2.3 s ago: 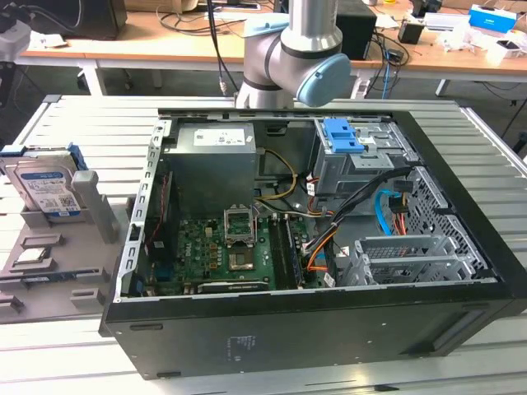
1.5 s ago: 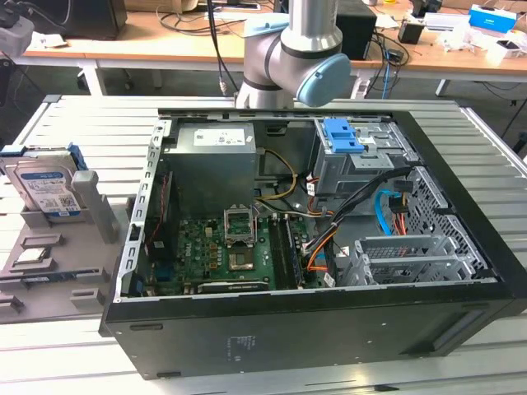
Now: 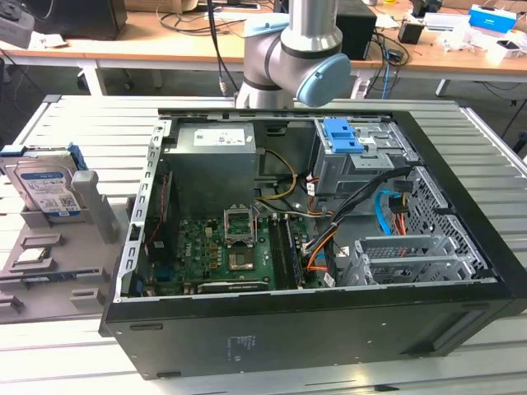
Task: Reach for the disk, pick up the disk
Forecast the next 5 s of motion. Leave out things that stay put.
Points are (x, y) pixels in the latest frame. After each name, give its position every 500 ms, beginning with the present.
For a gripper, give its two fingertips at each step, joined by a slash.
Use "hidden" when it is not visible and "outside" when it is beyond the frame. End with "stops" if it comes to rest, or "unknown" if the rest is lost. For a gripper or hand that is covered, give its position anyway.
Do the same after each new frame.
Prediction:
gripper: outside outside outside outside outside outside outside outside outside (3, 130)/outside (6, 135)/outside

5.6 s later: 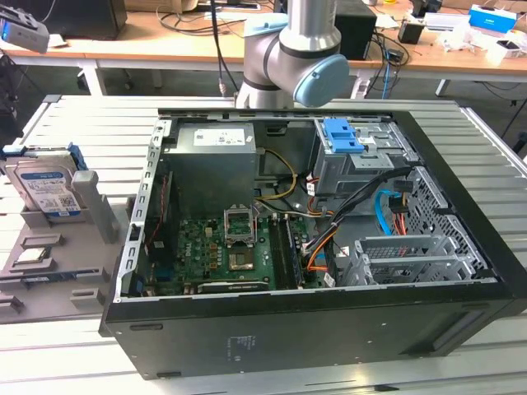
gripper: (10, 140)/outside (13, 145)/outside (15, 149)/outside (17, 149)/(2, 169) (22, 155)/(8, 175) (26, 160)/(14, 180) (29, 165)/(18, 185) (30, 166)/(19, 186) (28, 171)/(22, 183) stops

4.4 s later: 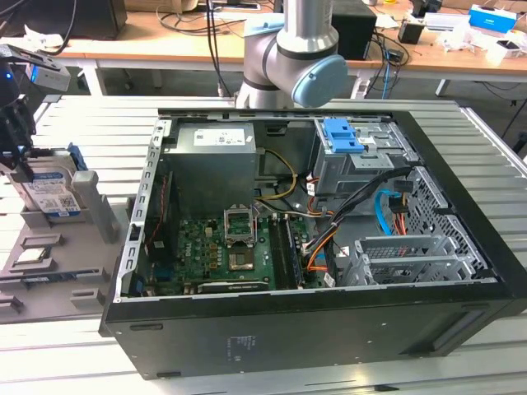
hard disk in blue caddy: (49, 184) (49, 184) (48, 183) (48, 182) (46, 177) (44, 171) (41, 165) (38, 158) (36, 153) (34, 145) (32, 137)
gripper: (28, 171)/(22, 183) (28, 171)/(22, 183) (28, 171)/(22, 183) (27, 168)/(20, 180) (23, 163)/(16, 175) (18, 155)/(11, 167) (15, 149)/(7, 161) (9, 141)/(1, 153) (5, 134)/outside outside outside

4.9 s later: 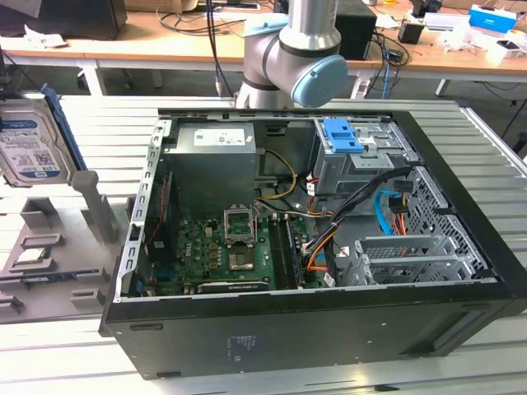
hard disk in blue caddy: (32, 139) (30, 129) (29, 119) (28, 113) (26, 104) (25, 93) (22, 80) (21, 68) (19, 62) (18, 55) (16, 49)

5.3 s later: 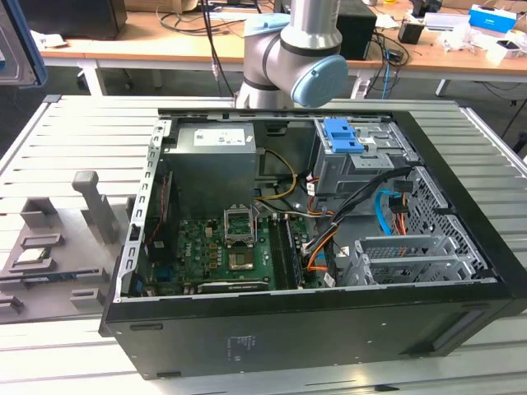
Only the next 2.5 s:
hard disk in blue caddy: (16, 45) (14, 39) (13, 32) (12, 26) (10, 21) (9, 18)

